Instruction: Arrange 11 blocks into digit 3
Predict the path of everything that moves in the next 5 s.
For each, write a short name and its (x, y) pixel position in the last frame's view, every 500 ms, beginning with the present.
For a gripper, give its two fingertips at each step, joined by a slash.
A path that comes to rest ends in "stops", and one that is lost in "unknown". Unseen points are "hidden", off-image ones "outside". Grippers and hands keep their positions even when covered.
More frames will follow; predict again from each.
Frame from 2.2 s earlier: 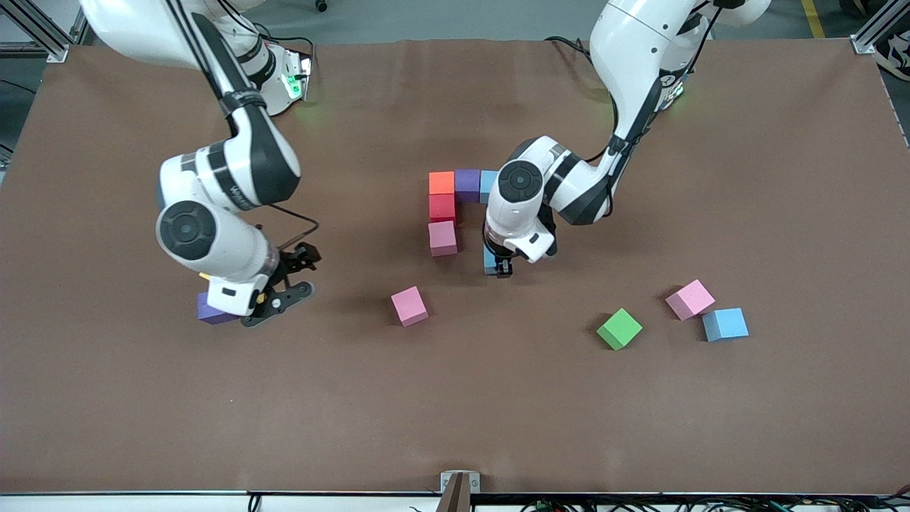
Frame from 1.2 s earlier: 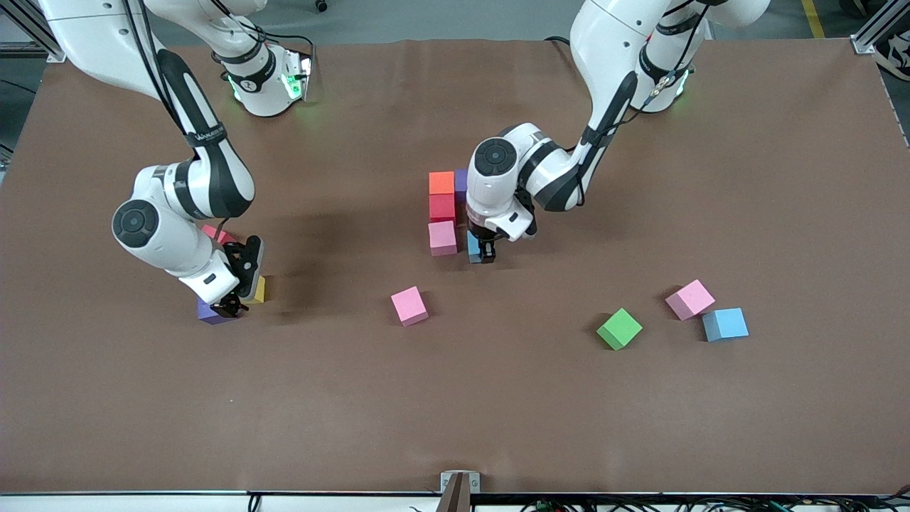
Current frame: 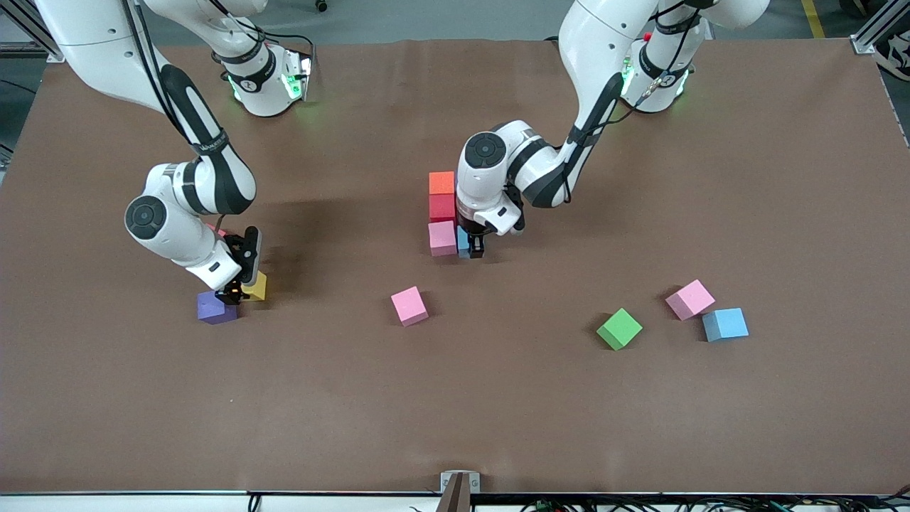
yellow block: (252, 286) (253, 283) (255, 282) (266, 283) (318, 264) (370, 243) (420, 241) (437, 253) (441, 261) (439, 268) (439, 270)
robot's left gripper: (472, 252)/(470, 233) (470, 251)/(468, 232) (471, 255)/(468, 226) (472, 254)/(468, 221) (484, 241)/(480, 206) (554, 282)/(557, 243) (618, 324)/(633, 287) (635, 350)/(655, 318) (626, 350)/(649, 320) (619, 349)/(642, 319) (615, 347)/(635, 321)
robot's right gripper: (244, 296)/(249, 261) (247, 296)/(252, 262) (247, 294)/(251, 272) (253, 298)/(260, 276) (309, 269)/(322, 250) (364, 243)/(384, 231) (415, 235)/(438, 234) (436, 249)/(458, 252) (430, 258)/(451, 261) (427, 265)/(449, 268) (427, 271)/(449, 274)

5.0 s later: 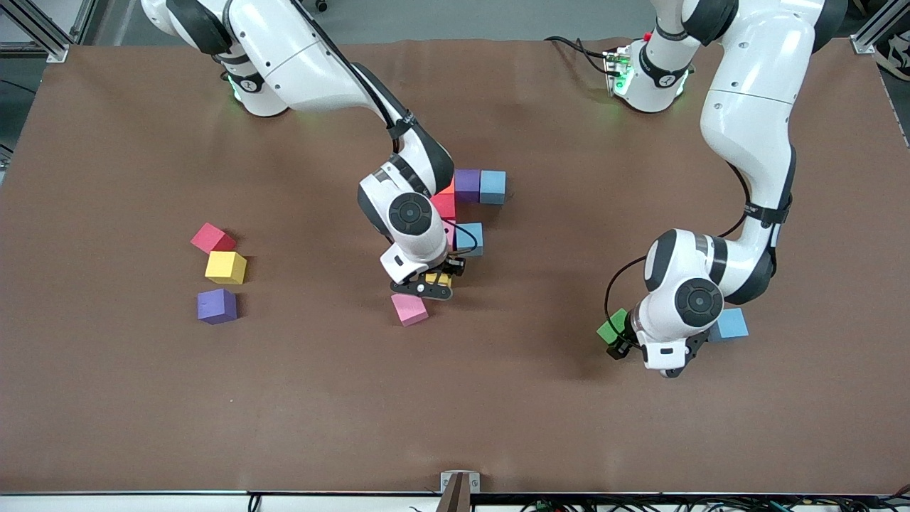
green block: (619, 329) (596, 313) (574, 297) (545, 279) (521, 264) (509, 253) (502, 248) (497, 242) stops
robot's left gripper: (614, 347)/(635, 321) (597, 336)/(608, 316) (578, 313)/(583, 290) (554, 290)/(555, 269) (522, 273)/(520, 252) (512, 262)/(508, 241) (508, 257)/(505, 237) (502, 253)/(499, 232) stops
robot's right gripper: (427, 271)/(449, 274) (424, 274)/(446, 275) (431, 268)/(453, 266) (426, 270)/(448, 268) (426, 267)/(448, 265) (427, 266)/(449, 264) (422, 265)/(454, 263) (414, 263)/(453, 262) (397, 275)/(437, 270) (377, 300)/(416, 286) (390, 310)/(426, 294)

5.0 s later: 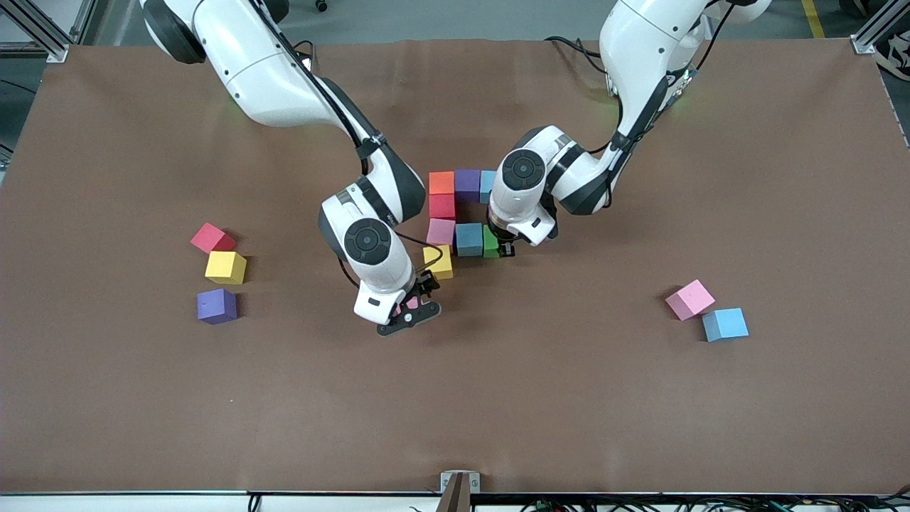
pink block: (409, 306) (411, 306) (413, 305) (417, 303) (428, 298) (439, 290) stops
pink block: (690, 299) (690, 299) (690, 299) (690, 299) (690, 299) (690, 299) hidden (690, 299) (690, 299) (690, 299) (669, 301)
robot's left gripper: (501, 251)/(499, 230) (500, 251)/(498, 231) (499, 256)/(496, 223) (499, 253)/(496, 217) (546, 265)/(553, 227) (588, 293)/(605, 258) (651, 317)/(677, 288) (679, 319)/(708, 296) (686, 314)/(716, 294) (686, 311)/(716, 293) (681, 308)/(703, 295)
robot's right gripper: (390, 310)/(426, 294) (395, 311)/(430, 295) (404, 310)/(429, 298) (408, 310)/(428, 302) (416, 304)/(438, 300) (427, 292)/(449, 290) (426, 287)/(448, 286) (428, 285)/(450, 284) (427, 283)/(457, 282) (413, 280)/(454, 279) (323, 264)/(372, 265)

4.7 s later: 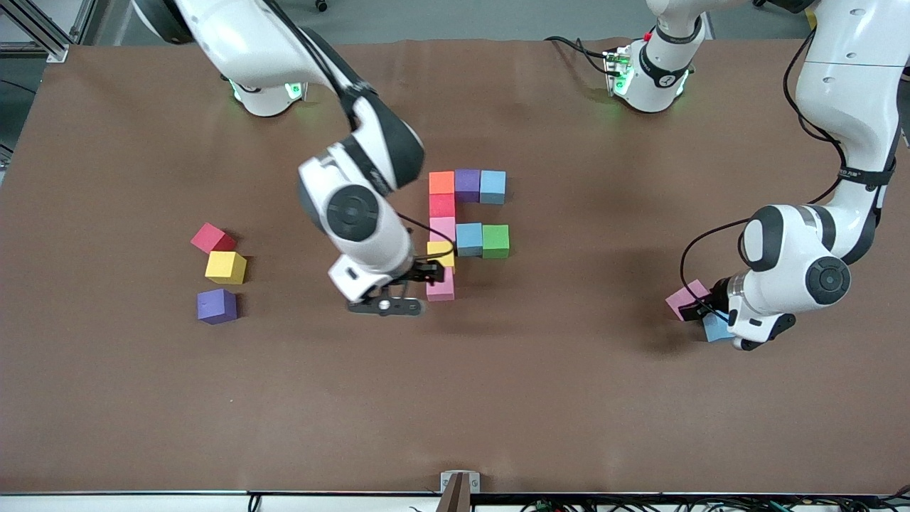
pink block: (690, 299) (658, 302) (623, 305) (562, 300) (512, 296) (485, 295) (472, 288) (469, 287) stops
robot's left gripper: (683, 311)/(712, 293) (681, 310)/(700, 298) (620, 314)/(633, 298) (551, 310)/(558, 289) (515, 306)/(515, 285) (486, 304)/(483, 283) (475, 297)/(473, 276) (471, 295)/(471, 274) (467, 297)/(467, 276) (466, 299)/(466, 273) (468, 305)/(468, 267)
robot's right gripper: (387, 279)/(430, 280) (299, 253)/(349, 256) (201, 211)/(254, 213) (101, 197)/(153, 200) (47, 197)/(104, 199) stops

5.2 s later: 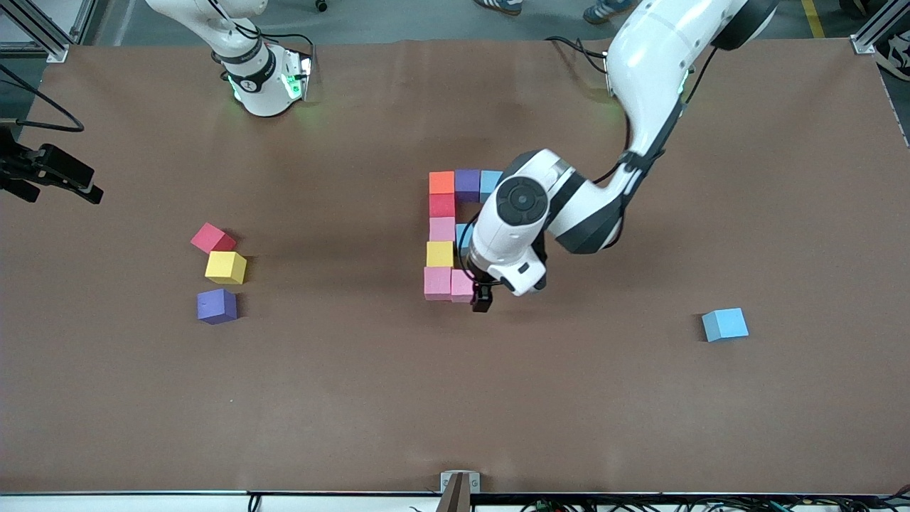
light blue block: (725, 324) (725, 324) (725, 324) (725, 324) (725, 324) (725, 324) (725, 324) (685, 327) (611, 327) (553, 317) (520, 305)
robot's left gripper: (475, 303)/(475, 263) (577, 322)/(590, 281) (674, 337)/(706, 310) (694, 341)/(733, 328) (727, 333)/(767, 330) (720, 333)/(760, 331) (710, 332)/(748, 330) (690, 338)/(713, 333) (606, 341)/(624, 330) (552, 330)/(561, 311) (527, 318)/(527, 296)

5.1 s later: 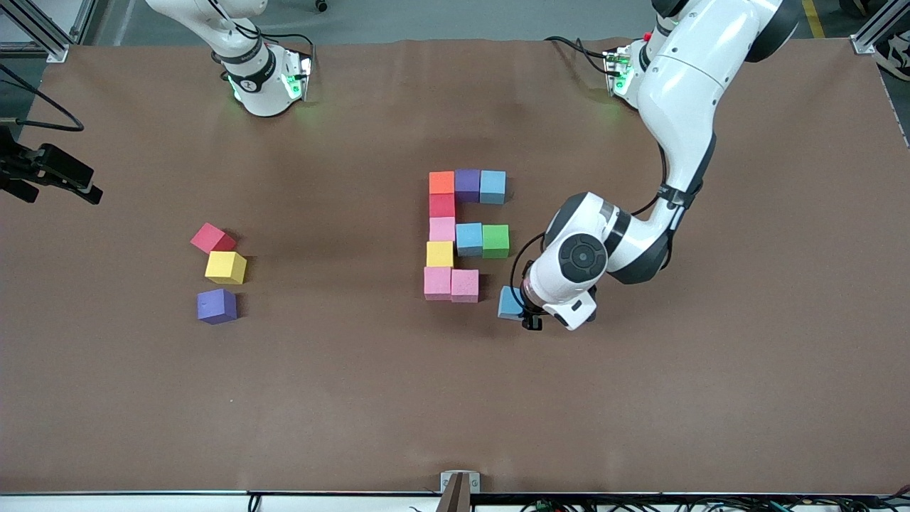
light blue block: (515, 303) (509, 301) (501, 294) (494, 290) stops
robot's left gripper: (523, 316)/(523, 294) (518, 311)/(515, 290) (511, 305)/(508, 285) (503, 301)/(501, 280) (502, 301)/(501, 280) (500, 301)/(498, 281) (500, 305)/(498, 277) (498, 311)/(495, 274) (518, 312)/(526, 271) (606, 278)/(638, 240) (700, 215)/(756, 193)

